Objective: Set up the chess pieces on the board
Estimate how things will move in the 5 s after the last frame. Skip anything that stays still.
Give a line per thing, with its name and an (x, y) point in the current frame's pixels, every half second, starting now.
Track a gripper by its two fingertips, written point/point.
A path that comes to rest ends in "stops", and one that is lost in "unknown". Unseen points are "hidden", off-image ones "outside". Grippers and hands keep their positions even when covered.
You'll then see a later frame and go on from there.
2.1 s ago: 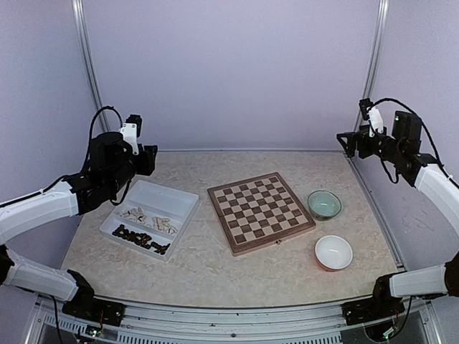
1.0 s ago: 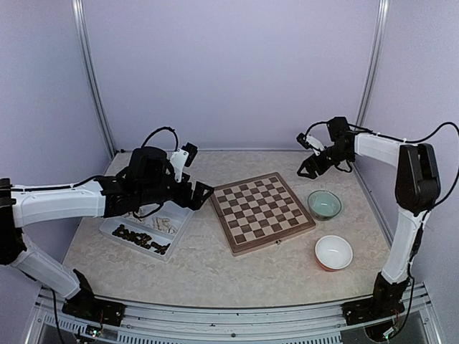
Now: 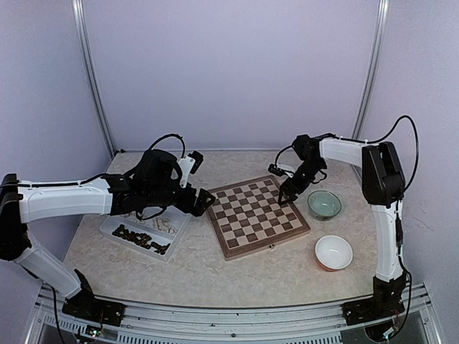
wooden chessboard: (254, 216) (243, 224) (243, 224) (242, 225) (237, 231) (236, 241) (239, 248) stops
robot's left gripper: (190, 187)/(214, 199) (193, 182)/(219, 187) (188, 217)/(215, 223) (186, 228)/(214, 232) (184, 240)/(211, 245) (184, 254)/(213, 261) (182, 254)/(212, 263) (132, 208)/(150, 205) (125, 229)/(139, 227) (127, 235)/(137, 233) (130, 233)/(134, 232)
robot's right gripper: (279, 204)/(288, 196) (280, 219)/(287, 210) (261, 182)/(269, 170) (246, 195)/(255, 187) (252, 211)/(255, 201) (254, 216)/(255, 206) (259, 221)/(260, 211) (290, 195)/(293, 173) (296, 195)/(299, 176) stops

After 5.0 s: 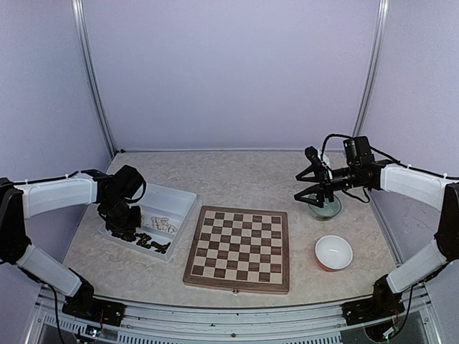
tall dark chess piece: (131, 235) (180, 235) hidden hidden hidden hidden (243, 272) stops
robot's left gripper: (130, 231)/(134, 231) (172, 218)/(177, 219) (234, 261)/(238, 264) (244, 269)/(248, 272) (243, 269)/(247, 272) (240, 267)/(249, 274) (192, 221)/(208, 225) (117, 224)/(130, 222) (118, 223)/(124, 221) (122, 228)/(128, 226) (124, 230)/(133, 228)
robot's right gripper: (295, 197)/(297, 179) (294, 199)/(296, 182) (292, 201)/(296, 185) (292, 202)/(296, 187) (293, 205)/(296, 189) stops

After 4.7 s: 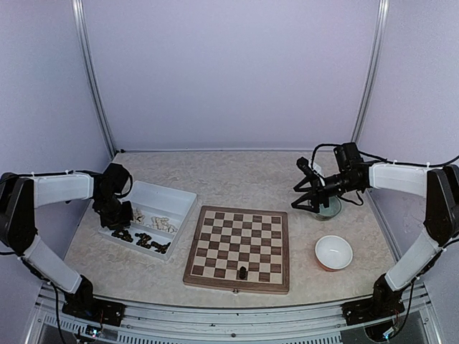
dark chess rook: (125, 234) (126, 234) (127, 234) (130, 231) (150, 215) (183, 250) (195, 266) (197, 268) stops
robot's left gripper: (122, 228)/(129, 226) (124, 230)/(132, 229) (125, 231)/(132, 230) (127, 230)/(131, 229) (141, 211)/(145, 210) (185, 246)/(189, 247) (194, 261)/(198, 263) (198, 263)/(202, 264) (196, 263)/(202, 265) (195, 245)/(209, 249) (120, 224)/(130, 222)
robot's right gripper: (293, 205)/(295, 190) (293, 206)/(295, 190) (293, 207)/(295, 191) (293, 207)/(295, 192) (293, 208)/(295, 193) (292, 208)/(294, 193) (292, 208)/(294, 193) (292, 208)/(294, 193) (292, 208)/(294, 193) (292, 209)/(294, 193) (291, 196)/(294, 180)

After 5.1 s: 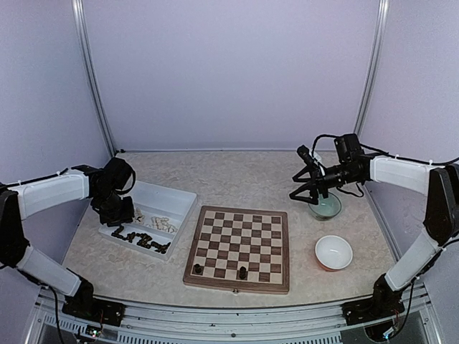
dark chess bishop: (118, 234) (118, 234) (118, 234) (118, 234) (118, 235) (131, 213) (146, 199) hidden hidden hidden hidden
small dark chess piece: (120, 229) (120, 229) (120, 229) (120, 229) (119, 230) hidden hidden hidden (246, 187) (252, 182) (258, 179)
robot's left gripper: (121, 224)/(131, 221) (124, 228)/(132, 227) (111, 226)/(122, 224) (112, 231)/(123, 229) (113, 236)/(121, 235) (119, 225)/(124, 225) (167, 194)/(171, 195) (222, 216)/(226, 217) (245, 184)/(250, 185) (252, 182)/(256, 183) (256, 184)/(261, 186)
robot's right gripper: (291, 196)/(294, 180) (290, 202)/(292, 186) (290, 203)/(292, 187) (290, 203)/(291, 187) (290, 203)/(291, 187) (289, 199)/(292, 184) (288, 163)/(291, 150) (272, 195)/(271, 185) (268, 190)/(262, 192) (264, 189)/(254, 194) (263, 193)/(253, 197)

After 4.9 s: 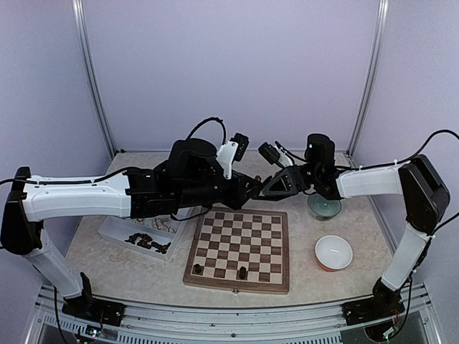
dark chess bishop: hidden hidden hidden (259, 180) (270, 251) (269, 266) (267, 269) (266, 270) (258, 271) (255, 274) (255, 276)
small dark chess piece: (257, 179) (259, 180) (257, 179) (209, 140) (188, 138) (175, 150) stops
robot's left gripper: (256, 184)/(260, 185) (257, 184)/(261, 185) (256, 183)/(260, 185) (212, 148)/(216, 149) (184, 139)/(189, 139) (174, 155)/(178, 156) (174, 150)/(178, 151) stops
robot's right gripper: (263, 193)/(253, 197) (262, 195)/(256, 197) (259, 195)/(258, 196) (261, 182)/(261, 180) (275, 252)/(273, 248) (273, 268)/(272, 265) (273, 274)/(268, 261) (268, 270)/(267, 265) (261, 268)/(260, 266) (257, 273)/(256, 271) (257, 275)/(254, 270)

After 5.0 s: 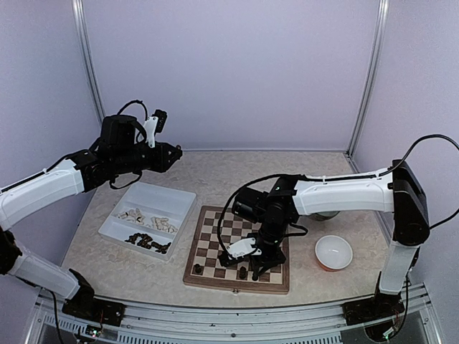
small dark chess piece: (178, 148) (179, 149) (180, 150) (210, 174) (236, 211) (254, 244) (259, 242) (260, 240) (258, 237) (265, 242) (270, 259)
robot's left gripper: (176, 152)/(181, 153) (177, 153)/(181, 153) (178, 154)/(182, 155) (198, 168)/(202, 170) (243, 222)/(245, 225) (256, 241)/(256, 244) (262, 238)/(262, 241) (264, 235)/(264, 237) (260, 229)/(260, 233) (188, 159)/(197, 162) (168, 149)/(179, 152)
robot's right gripper: (257, 275)/(254, 270) (257, 277)/(254, 269) (255, 275)/(251, 266) (271, 258)/(265, 244) (273, 201)/(268, 186) (267, 234)/(258, 220) (269, 241)/(260, 226) (268, 240)/(260, 229) (264, 233)/(263, 231) (269, 238)/(268, 236) (277, 263)/(276, 262)

